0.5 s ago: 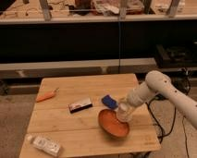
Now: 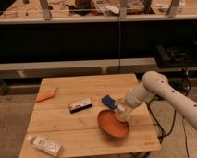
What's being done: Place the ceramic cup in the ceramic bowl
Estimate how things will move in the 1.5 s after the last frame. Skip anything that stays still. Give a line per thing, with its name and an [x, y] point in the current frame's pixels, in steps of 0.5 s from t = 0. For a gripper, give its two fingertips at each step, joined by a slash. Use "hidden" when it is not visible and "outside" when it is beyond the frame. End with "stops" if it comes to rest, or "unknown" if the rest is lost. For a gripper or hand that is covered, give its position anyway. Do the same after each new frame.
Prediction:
white ceramic cup: [122, 113] [121, 114] [114, 115] [110, 118]
orange ceramic bowl: [113, 124] [110, 130] stops
robot's right gripper: [119, 110]/[118, 108] [117, 110]/[116, 109] [111, 112]/[110, 111] [105, 116]/[103, 113]

